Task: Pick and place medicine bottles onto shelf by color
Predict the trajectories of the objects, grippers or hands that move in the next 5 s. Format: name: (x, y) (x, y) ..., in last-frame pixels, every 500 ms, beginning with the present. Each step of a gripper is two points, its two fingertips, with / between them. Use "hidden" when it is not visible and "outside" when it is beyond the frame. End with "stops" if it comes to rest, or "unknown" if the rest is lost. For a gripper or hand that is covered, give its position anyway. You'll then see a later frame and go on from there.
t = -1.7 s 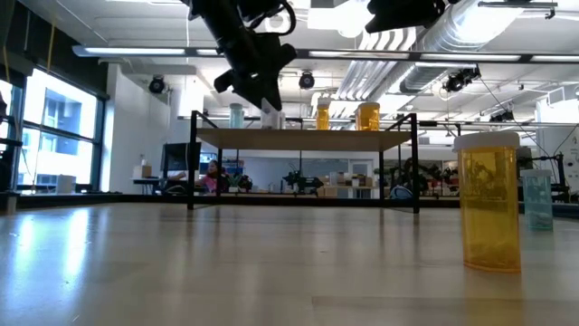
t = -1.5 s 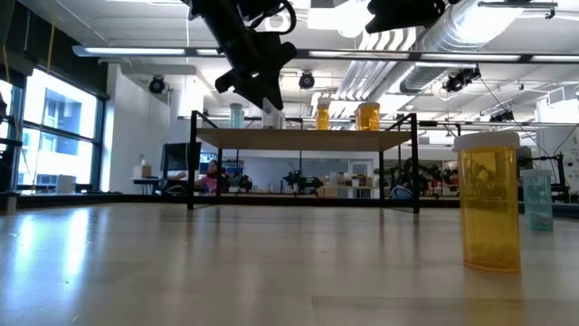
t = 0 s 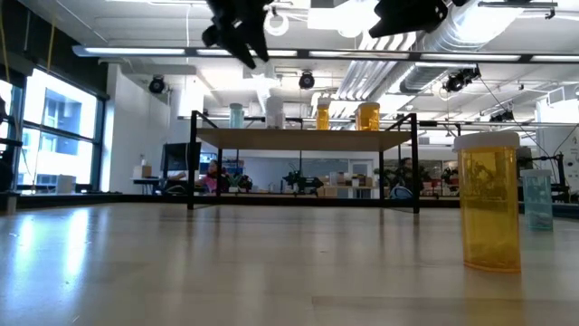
amber pill bottle with white cap: (489, 201) (489, 201) (489, 201) (489, 201) (489, 201) (489, 201) (469, 178) (418, 120) (366, 62) (345, 36) (340, 51)
robot's left gripper: (252, 65)/(264, 61) (214, 104)/(223, 98) (222, 79)/(225, 62) (216, 46)/(209, 16) (216, 48)/(209, 18) (216, 48)/(209, 19) (216, 50)/(209, 21) (216, 50)/(209, 20) (216, 50)/(209, 20) (216, 51)/(209, 23) (214, 54)/(208, 27)
robot's right gripper: (377, 15)/(372, 35) (385, 20)/(377, 40) (457, 62)/(415, 82) (523, 116)/(438, 135) (535, 141)/(441, 155) (525, 181)/(449, 183) (518, 170)/(443, 174) (502, 170)/(455, 173) (408, 35)/(383, 48) outside/(338, 3) (341, 45)/(347, 51)

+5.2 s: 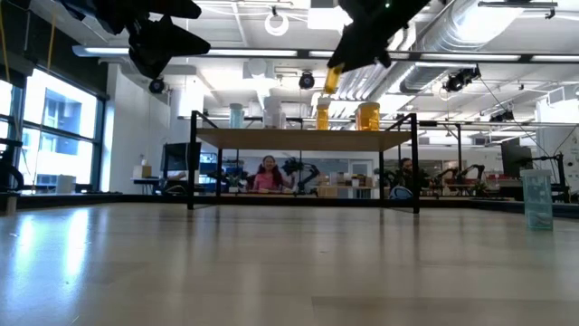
amber pill bottle with white cap: (334, 77) (324, 108) (326, 104) (324, 111) (323, 116) stops
robot's left gripper: (214, 54)/(208, 27) (214, 54)/(208, 27) (214, 55)/(207, 28) (212, 59)/(206, 33) (212, 59)/(205, 33) (212, 59)/(206, 33) (212, 59)/(205, 33) (212, 59)/(205, 33) (212, 60)/(205, 34) (211, 60)/(203, 33) (196, 42)/(182, 11)
robot's right gripper: (329, 68)/(335, 73) (320, 95)/(325, 98) (323, 91)/(328, 94) (319, 111)/(324, 113) (320, 112)/(326, 115) (322, 109)/(328, 112) (321, 108)/(327, 111) (319, 107)/(329, 111) (320, 91)/(329, 98) (330, 59)/(337, 70) (380, 52)/(373, 66)

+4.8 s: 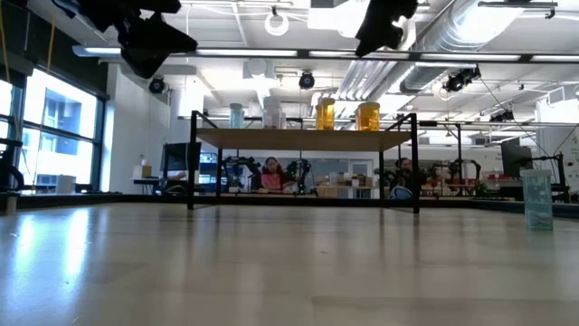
teal pill bottle with white cap: (537, 200) (537, 200) (537, 200) (537, 200) (537, 200) (537, 200) (537, 200) (537, 200) (535, 200) (501, 180) (423, 128)
robot's left gripper: (202, 53)/(189, 23) (195, 34)/(180, 5) (195, 36)/(179, 7) (195, 36)/(179, 8) (195, 36)/(179, 8) (195, 36)/(179, 8) (195, 36)/(179, 8) (195, 36)/(179, 8) (195, 36)/(179, 8) (195, 37)/(180, 9) (205, 66)/(198, 44)
robot's right gripper: (359, 41)/(358, 56) (421, 79)/(411, 92) (458, 108)/(457, 113) (511, 151)/(506, 151) (525, 168)/(521, 166) (532, 173)/(529, 172) (527, 173)/(529, 171) (539, 186)/(541, 182) (543, 185)/(544, 183) (514, 170)/(514, 172) (440, 104)/(439, 114)

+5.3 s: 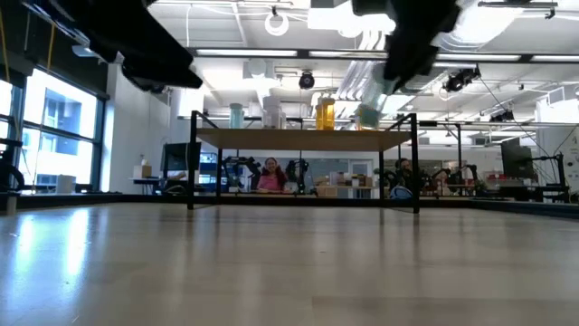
teal pill bottle with white cap: (375, 95) (333, 92) (291, 89) (275, 85) (267, 81) (269, 84) (271, 82) (276, 72) (280, 65) (282, 58) (284, 46)
robot's left gripper: (208, 89)/(202, 73) (251, 134)/(251, 124) (274, 123)/(272, 107) (277, 115)/(274, 96) (277, 114)/(275, 97) (276, 111)/(276, 102) (277, 109)/(276, 102) (287, 88)/(286, 82) (286, 93)/(285, 88) (289, 85)/(288, 79) (292, 71)/(291, 65)
robot's right gripper: (389, 83)/(388, 93) (330, 76)/(330, 86) (304, 77)/(304, 88) (288, 69)/(288, 80) (287, 66)/(285, 77) (284, 72)/(282, 81) (284, 34)/(280, 54) outside/(314, 4) (373, 81)/(361, 88) (315, 73)/(311, 79) (309, 41)/(309, 53)

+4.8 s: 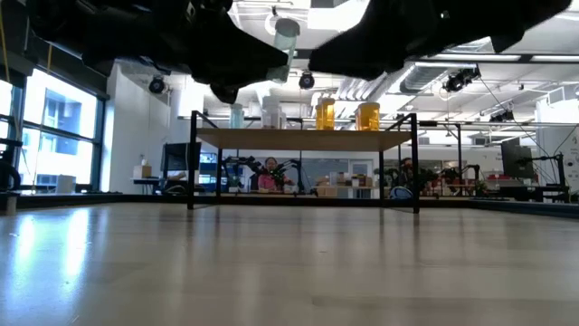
teal pill bottle with white cap: (283, 51) (284, 38) (284, 37) (284, 35) (284, 59) (284, 100) (257, 122) (234, 114) (229, 106) (229, 103) (226, 93)
robot's left gripper: (291, 74)/(291, 68) (294, 62)/(293, 55) (295, 54)/(294, 48) (295, 54)/(295, 48) (293, 69)/(292, 64) (264, 116)/(264, 109) (239, 68)/(233, 50) (236, 96)/(230, 80) (239, 96)/(233, 81) (240, 93)/(233, 77) (239, 92)/(232, 77)
robot's right gripper: (310, 61)/(310, 70) (295, 36)/(296, 49) (277, 28)/(280, 43) (278, 32)/(280, 40) (278, 42)/(280, 48) (291, 107)/(293, 112) (251, 126)/(255, 132) (225, 111)/(229, 116) (222, 102)/(226, 108) (222, 100)/(226, 106) (218, 87)/(222, 94)

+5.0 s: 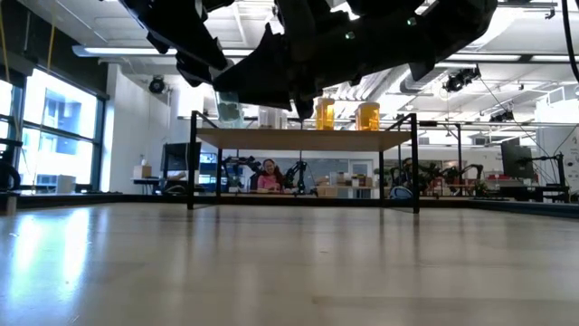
teal pill bottle with white cap: (226, 93) (226, 93) (227, 94) (228, 94) (224, 99) (234, 84) (230, 94) (233, 110) (233, 114) stops
robot's left gripper: (239, 92)/(232, 77) (238, 93)/(231, 79) (236, 91)/(232, 83) (237, 91)/(233, 83) (232, 96)/(229, 89) (240, 77)/(240, 73) (229, 83)/(233, 81) (229, 98)/(234, 95) (230, 103)/(235, 100) (229, 103)/(234, 101) (226, 105)/(230, 102)
robot's right gripper: (218, 87)/(222, 94) (218, 87)/(222, 94) (217, 88)/(222, 95) (218, 95)/(227, 107) (233, 132)/(242, 140) (261, 118)/(267, 127) (270, 131)/(275, 138) (270, 131)/(275, 138) (283, 107)/(287, 117) outside/(346, 9) outside

